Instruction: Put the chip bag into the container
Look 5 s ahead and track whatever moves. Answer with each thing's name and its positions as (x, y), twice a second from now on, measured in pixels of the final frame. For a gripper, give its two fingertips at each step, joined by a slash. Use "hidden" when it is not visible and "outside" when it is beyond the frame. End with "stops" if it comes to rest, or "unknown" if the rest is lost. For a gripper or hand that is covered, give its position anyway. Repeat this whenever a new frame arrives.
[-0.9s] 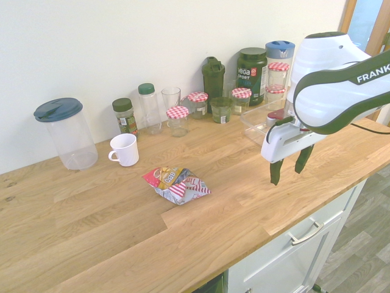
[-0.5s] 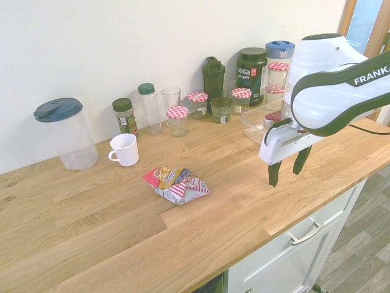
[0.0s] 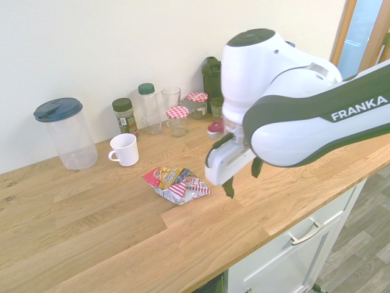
colorful chip bag: (177, 185) (177, 185) hidden hidden hidden hidden hidden (170, 149) (205, 93) (252, 74) (272, 91)
robot gripper: (232, 197)/(255, 177) (199, 211)/(223, 189) (179, 215)/(205, 192) (179, 212)/(204, 190) (184, 207)/(207, 186) (186, 199)/(205, 183) (186, 188)/(195, 180) (193, 155)/(196, 153) (229, 98)/(232, 96) (275, 82)/(278, 82) (295, 98)/(298, 98)

